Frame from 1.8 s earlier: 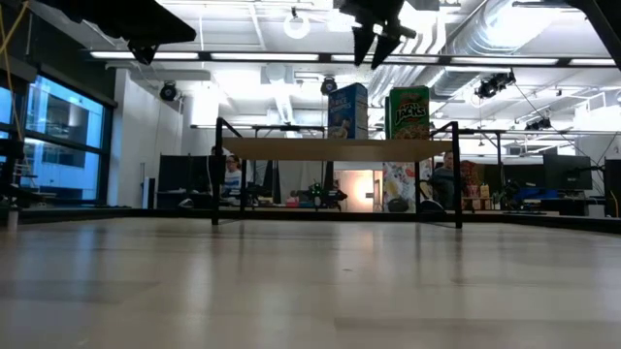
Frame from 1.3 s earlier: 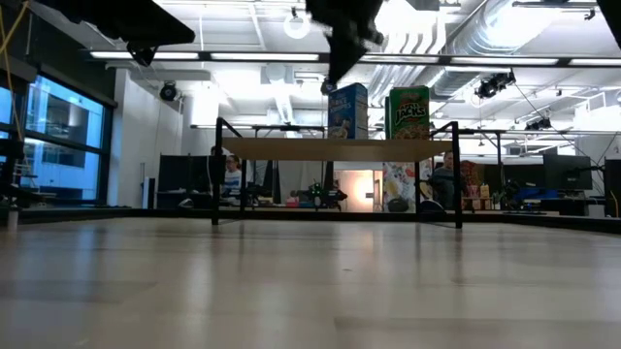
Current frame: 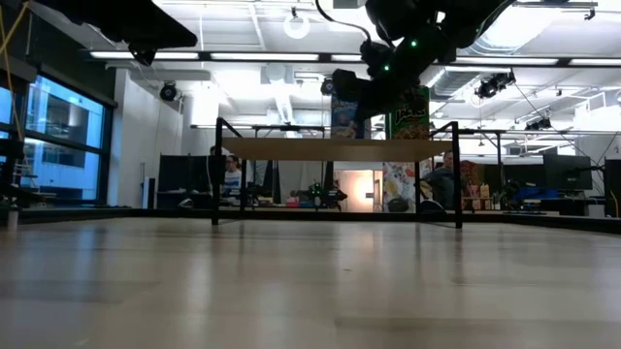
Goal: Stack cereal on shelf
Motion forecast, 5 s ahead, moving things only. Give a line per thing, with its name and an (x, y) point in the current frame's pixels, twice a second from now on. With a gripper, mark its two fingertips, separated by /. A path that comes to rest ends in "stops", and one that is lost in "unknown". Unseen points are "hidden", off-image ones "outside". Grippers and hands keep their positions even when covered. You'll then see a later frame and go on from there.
robot's right gripper: (354, 119)/(354, 119) (362, 117)/(362, 117) (362, 116)/(362, 116) (350, 120)/(350, 120) (348, 109)/(348, 109) (349, 122)/(349, 122) (348, 135)/(348, 135) (354, 137)/(354, 137) (360, 137)/(360, 137) (363, 136)/(363, 136) (399, 118)/(399, 118)

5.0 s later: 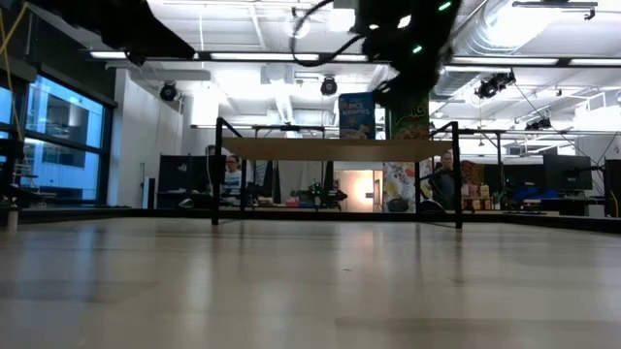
robot's left gripper: (194, 53)/(194, 53) (188, 38)/(188, 38) (189, 32)/(189, 32) (189, 33)/(189, 33) (191, 38)/(191, 38) (189, 53)/(185, 42) (185, 54)/(169, 27) (46, 57)/outside outside outside outside
robot's right gripper: (399, 118)/(399, 118) (453, 116)/(453, 116) (396, 5)/(396, 5) (371, 11)/(371, 11) (371, 11)/(371, 11) (371, 14)/(371, 14) (371, 14)/(371, 14) (371, 17)/(371, 17) (370, 24)/(370, 24) (370, 27)/(370, 27) (370, 31)/(370, 31)

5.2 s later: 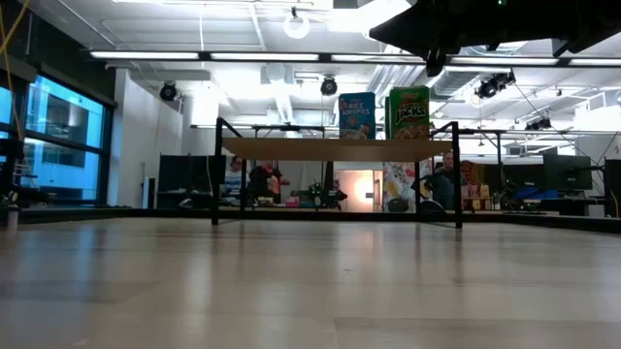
blue Rice Krispies cereal box: hidden hidden hidden (159, 36) (253, 68) (331, 94) (343, 100) (343, 100) (343, 101) (340, 104) (337, 106)
robot's left gripper: outside outside outside (171, 1)/outside (287, 18)/(289, 16) (328, 81)/(331, 83) (335, 82)/(338, 84) (335, 82)/(337, 84) (334, 83)/(336, 85) (339, 77)/(342, 80) (333, 86)/(336, 88)

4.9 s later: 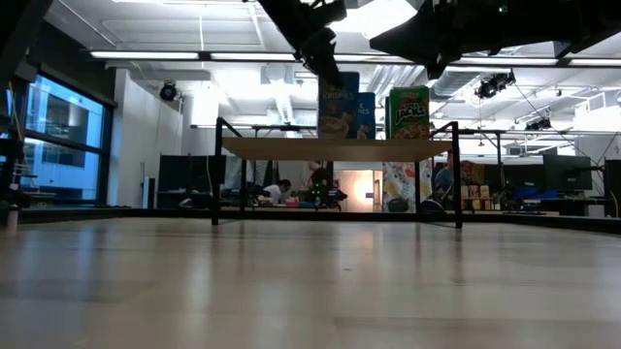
blue Rice Krispies cereal box: (339, 106) (333, 108) (336, 102) (337, 101) (338, 100) (340, 98) (353, 94) (356, 108) stops
robot's left gripper: (335, 82)/(339, 84) (331, 84)/(336, 87) (335, 78)/(339, 79) (336, 77)/(342, 77) (332, 81)/(338, 80) (328, 83)/(334, 83) (352, 71)/(359, 68) (356, 84)/(364, 81) (355, 85)/(364, 83) (354, 77)/(366, 75) (326, 23)/(337, 16)

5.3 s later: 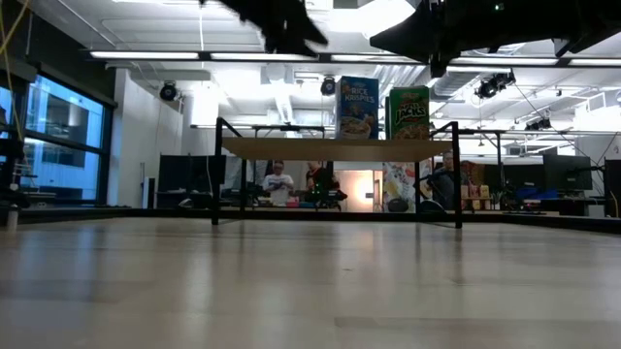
blue Rice Krispies cereal box: (357, 109) (357, 109) (357, 109) (364, 109) (373, 110) (375, 111) (375, 111) (375, 111) (375, 111) (375, 111) (364, 110)
robot's left gripper: (316, 52)/(325, 41) (320, 99)/(330, 95) (332, 106)/(332, 106) (336, 107)/(336, 107) (349, 124)/(349, 124) (316, 62)/(316, 62) (263, 33)/(263, 33) (253, 16)/(253, 16) (252, 13)/(252, 13) (252, 12)/(252, 12) (251, 20)/(251, 20)
robot's right gripper: (371, 40)/(371, 40) (371, 40)/(371, 40) (369, 42)/(369, 42) (369, 41)/(369, 41) (368, 47)/(368, 47) (389, 72)/(389, 72) (407, 114)/(407, 114) (395, 117)/(395, 117) (386, 112)/(386, 112) (402, 123)/(402, 123) (385, 113)/(385, 113)

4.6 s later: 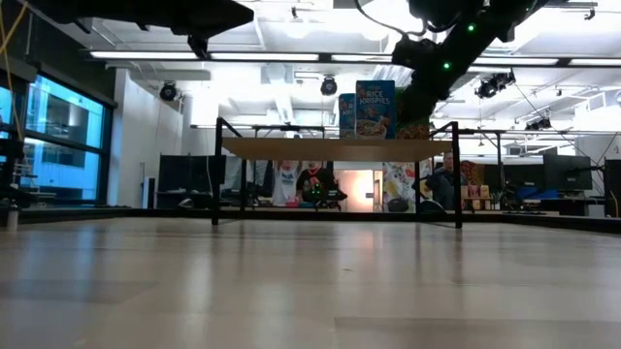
blue Rice Krispies cereal box: (375, 111) (362, 110) stops
robot's left gripper: (252, 14)/(252, 14) (252, 21)/(252, 21) (250, 30)/(250, 30) (218, 21)/(218, 21) (191, 25)/(191, 25) (189, 32)/(189, 32) (189, 32)/(189, 32) (189, 32)/(189, 32) (189, 33)/(189, 33) (189, 34)/(189, 34) (189, 40)/(189, 40)
robot's right gripper: (399, 120)/(399, 120) (384, 111)/(384, 111) (395, 118)/(395, 118) (438, 112)/(438, 112) (428, 84)/(428, 84) (396, 57)/(396, 57) (391, 41)/(391, 41) outside/(386, 4) outside outside outside

